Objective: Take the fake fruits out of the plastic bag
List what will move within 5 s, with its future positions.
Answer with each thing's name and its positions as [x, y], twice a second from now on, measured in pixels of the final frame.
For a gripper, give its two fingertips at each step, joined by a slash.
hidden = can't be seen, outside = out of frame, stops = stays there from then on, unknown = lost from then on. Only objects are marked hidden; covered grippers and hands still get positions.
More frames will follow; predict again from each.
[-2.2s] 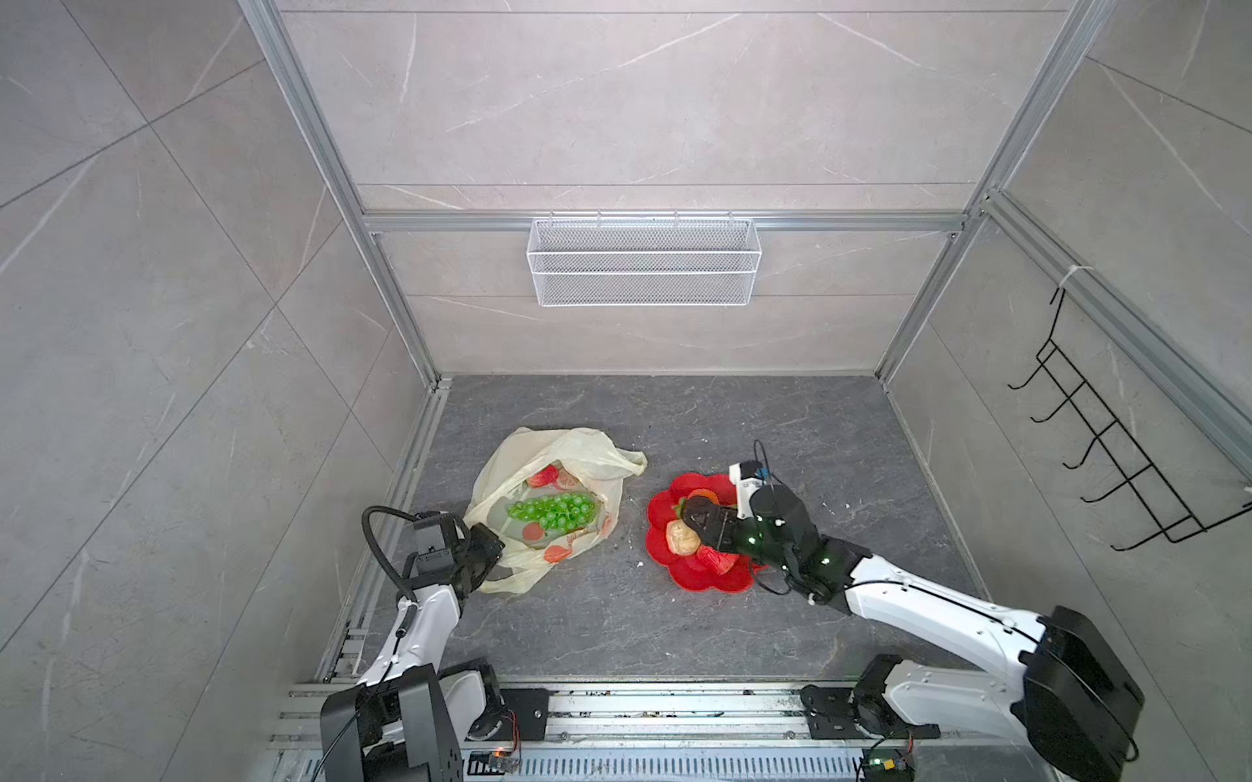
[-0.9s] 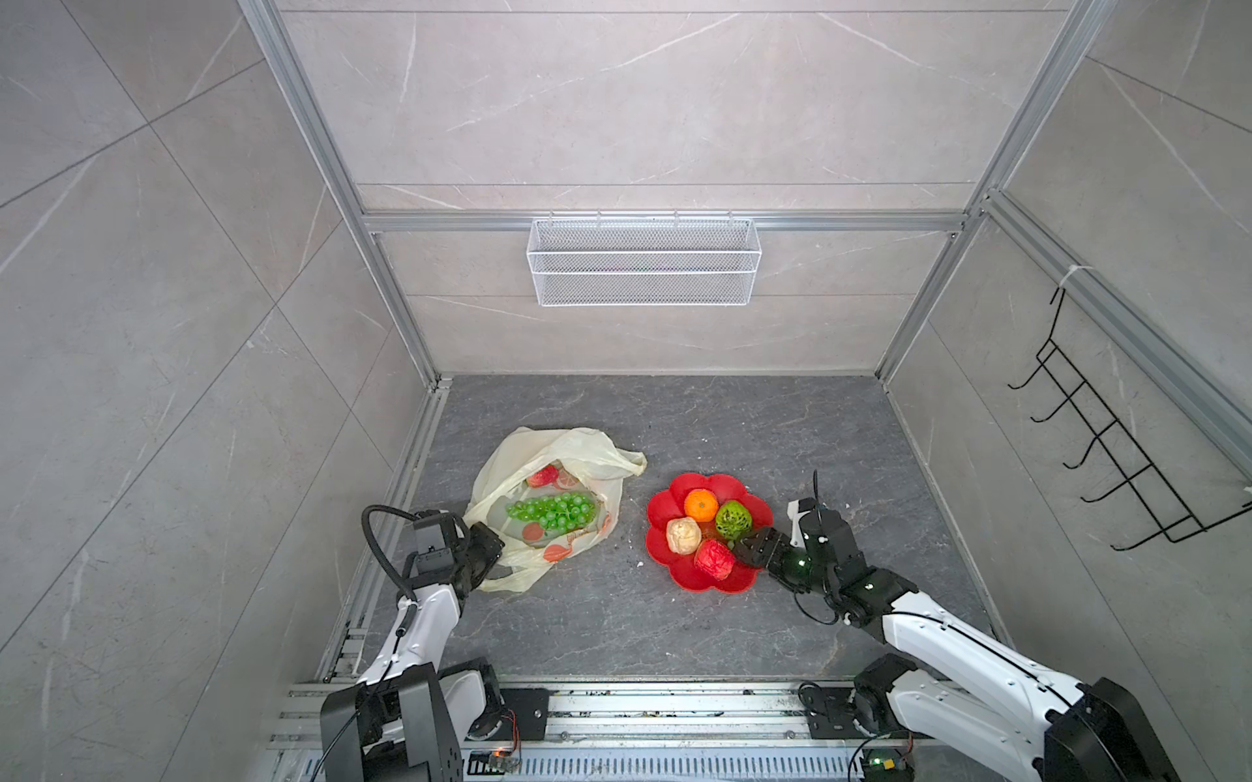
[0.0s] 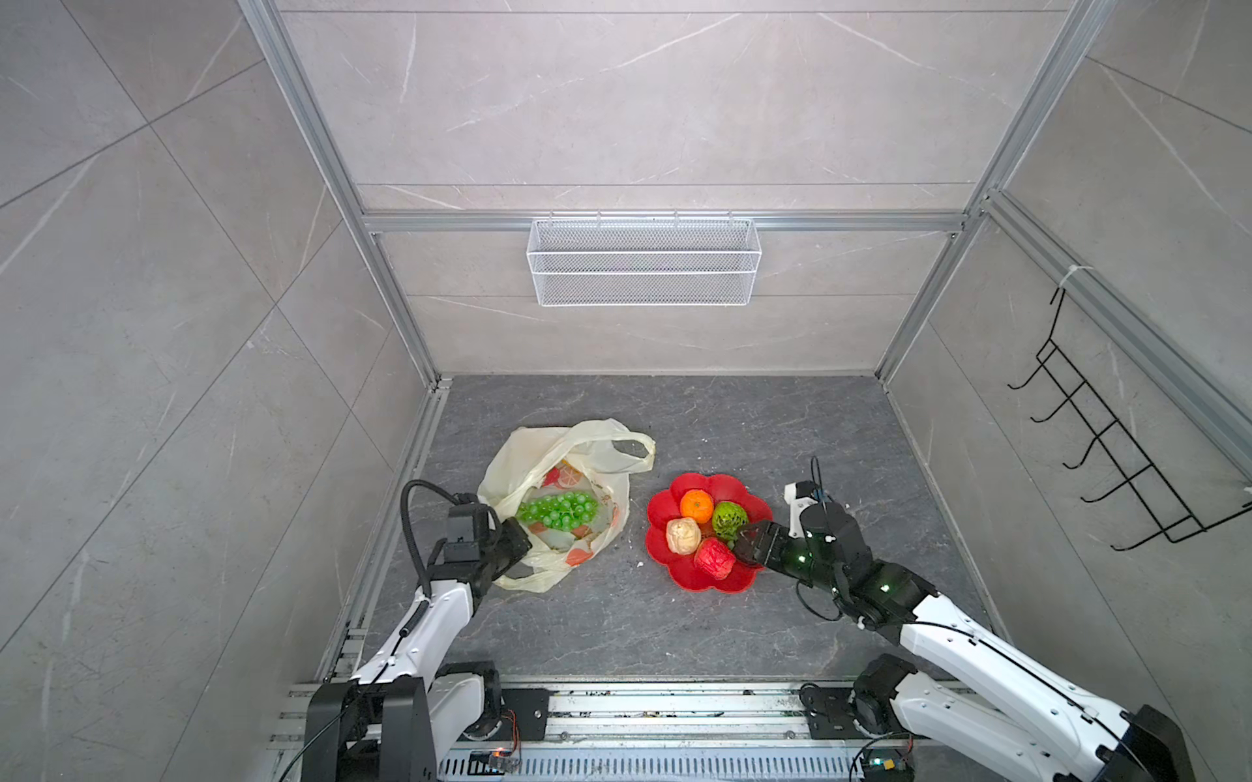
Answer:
red apple: [550, 475] [552, 479] [548, 491] hidden hidden hidden hidden hidden hidden hidden [544, 500]
right gripper: [738, 555]/[745, 526] [599, 536]/[595, 510] [546, 524]/[540, 500] [526, 518]/[532, 493] [520, 516]/[530, 491] [526, 510]/[536, 487] [526, 511]/[537, 487] [526, 512]/[537, 488] [526, 512]/[538, 489] [526, 510]/[538, 489] [542, 514]/[550, 489]

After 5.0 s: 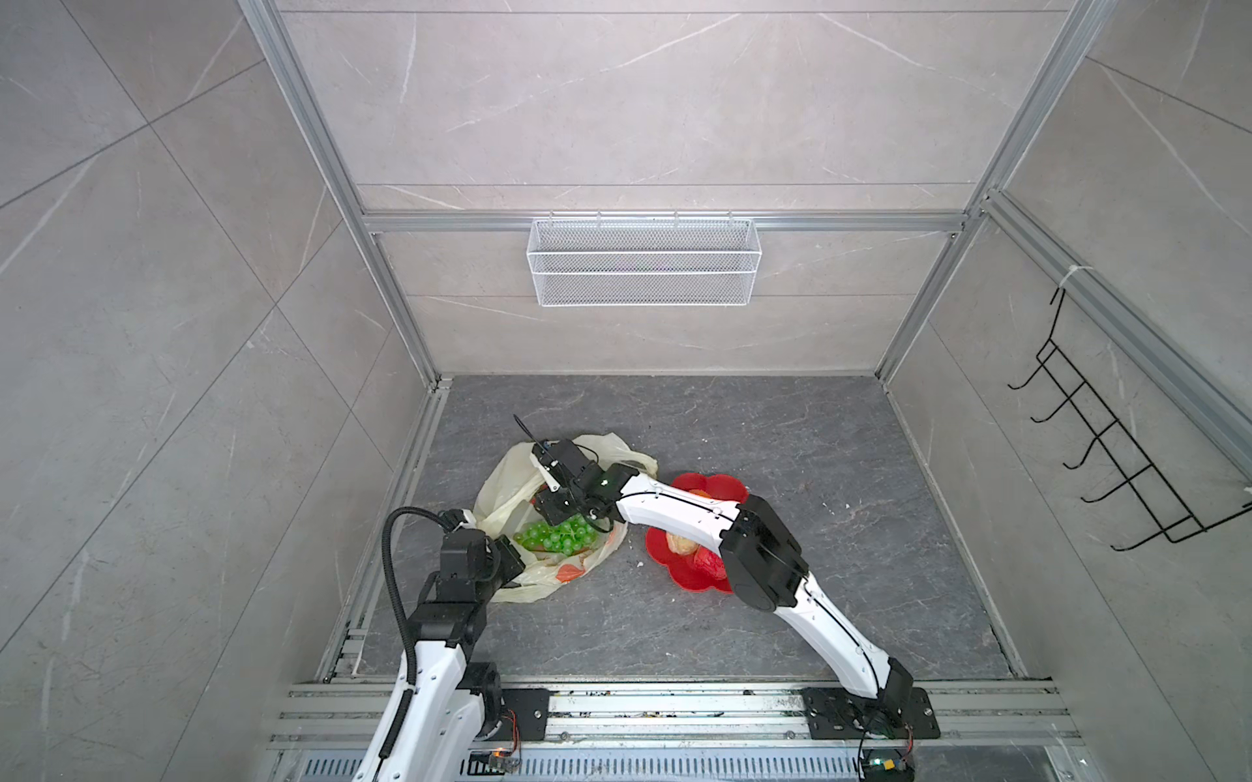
cream plastic bag: [556, 514] [566, 501] [572, 494] stops
red apple: [544, 500] [583, 508] [640, 508] [720, 494] [730, 489] [728, 489] [728, 489] [728, 489] hidden [728, 489] [728, 489]
left gripper: [513, 549]/[518, 555] [518, 524]/[524, 530] [520, 510]/[526, 516] stops
right gripper: [542, 514]/[550, 489] [581, 522]/[591, 498] [637, 522]/[649, 500] [715, 507]/[732, 489] [721, 499]/[737, 480] [716, 497]/[733, 478] [713, 497]/[732, 476] [687, 496]/[700, 474] [577, 507]/[575, 482] [558, 491]/[556, 465] [567, 472]/[567, 450]

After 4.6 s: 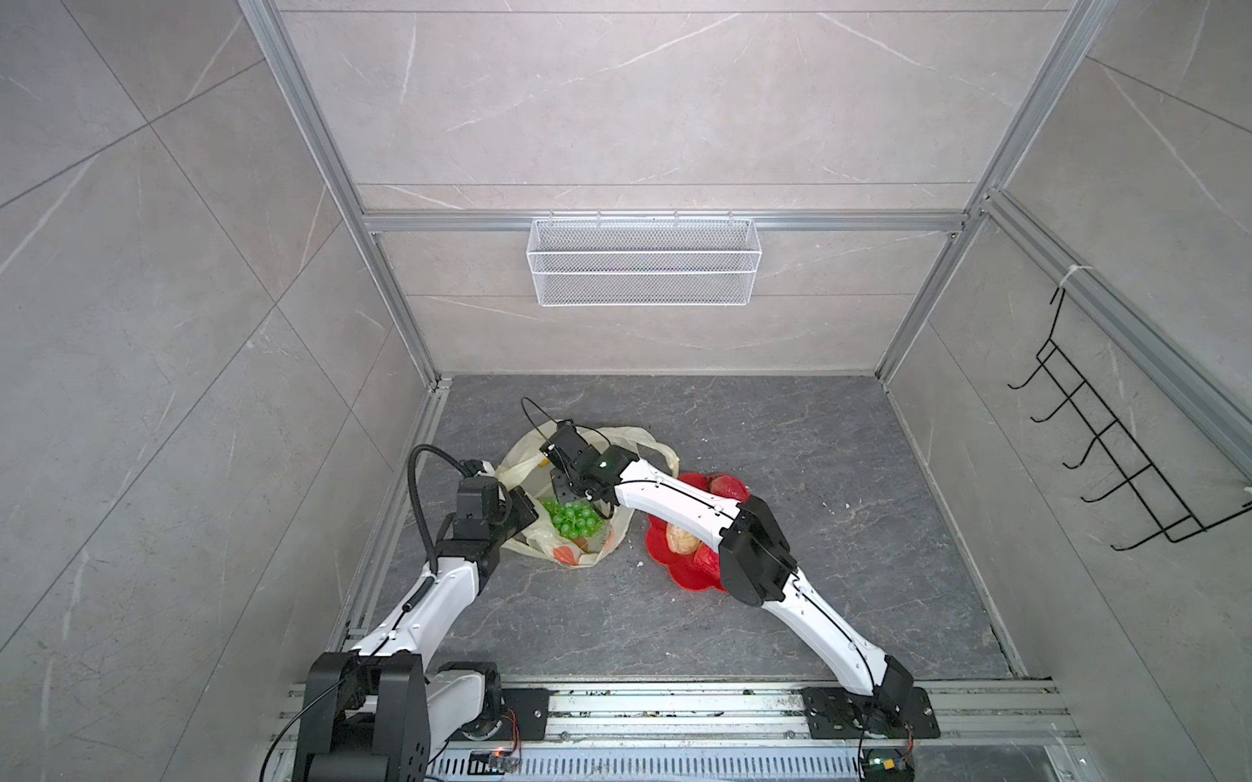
yellow banana: [567, 457] hidden hidden hidden [595, 473] [595, 473] [594, 473] [592, 475] [596, 474] [632, 493] [672, 510]
right gripper: [556, 489]/[554, 463] [569, 469]/[569, 448] [587, 461]/[589, 444] [585, 464]/[591, 451] [582, 471]/[594, 461] [582, 474]/[593, 464] [583, 476]/[595, 466] [581, 479]/[595, 469] [587, 480]/[601, 471] [632, 505]/[645, 495] [679, 526]/[691, 516]

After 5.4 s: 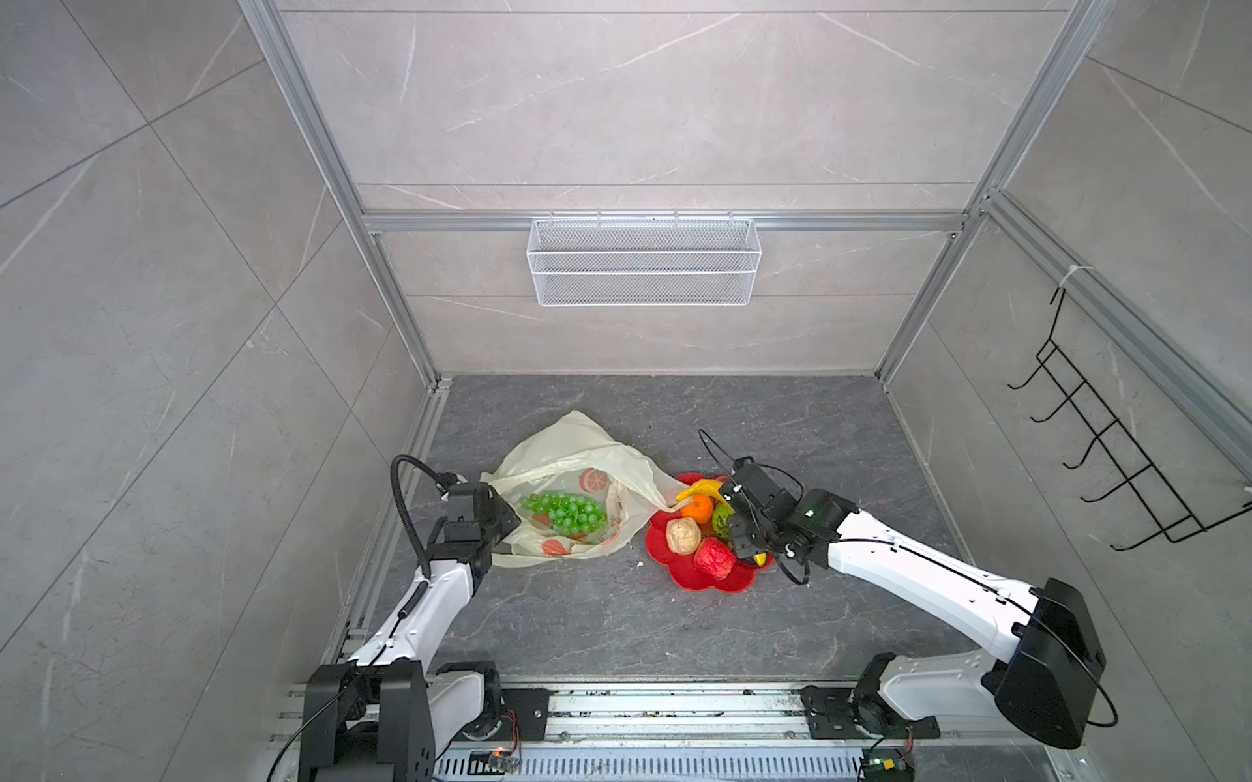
cream plastic bag: [573, 491] [554, 495] [554, 495] [555, 496] [552, 500] [544, 508] stops
left gripper: [511, 512]/[516, 518] [493, 522]/[499, 528] [493, 524]/[499, 530] [496, 524]/[502, 530] [500, 527]/[506, 533] [509, 544]/[515, 550] [513, 552]/[518, 558] stops
right gripper: [728, 524]/[741, 516] [720, 524]/[734, 516] [711, 524]/[726, 516] [705, 526]/[727, 516] [673, 529]/[689, 515] [597, 544]/[598, 519] [575, 566]/[570, 538] [585, 573]/[577, 543] [573, 555]/[569, 528] [581, 547]/[577, 522] [581, 543]/[577, 521]

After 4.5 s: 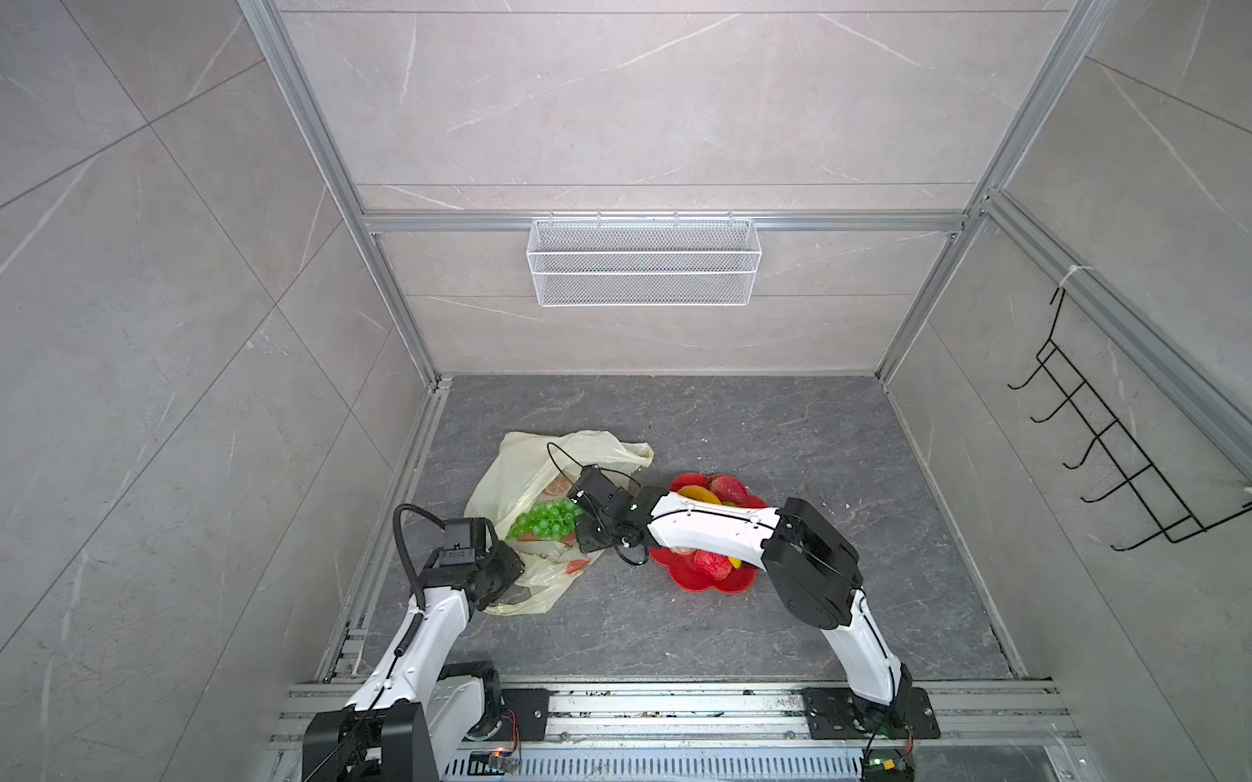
right gripper: [581, 547]/[577, 522] [581, 543]/[577, 521] [579, 538]/[577, 518] [576, 529]/[574, 512] [573, 520]/[570, 504] [575, 518]/[572, 502] [576, 513]/[575, 497] [573, 499]/[574, 484] [563, 506]/[567, 491] [558, 512]/[562, 496] [553, 517]/[557, 501]

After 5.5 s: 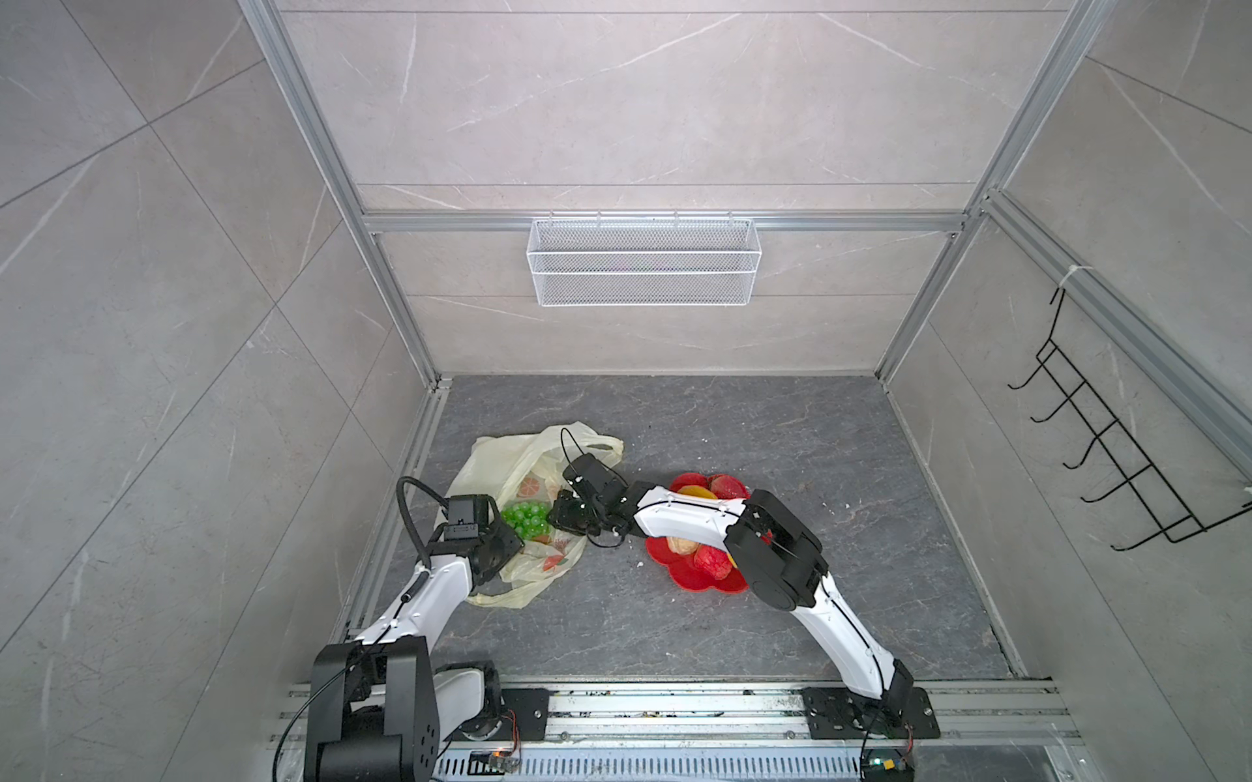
cream plastic bag: [524, 508] [521, 508] [522, 509] [513, 512] [509, 512] [504, 512] stops
right gripper: [548, 522]/[552, 506] [545, 521]/[549, 505] [554, 532]/[558, 516] [544, 532]/[548, 516] [538, 535]/[537, 513] [531, 537]/[526, 511] [533, 538]/[527, 510] [543, 534]/[541, 509] [539, 532]/[539, 507] [530, 532]/[529, 506] [524, 536]/[518, 510]

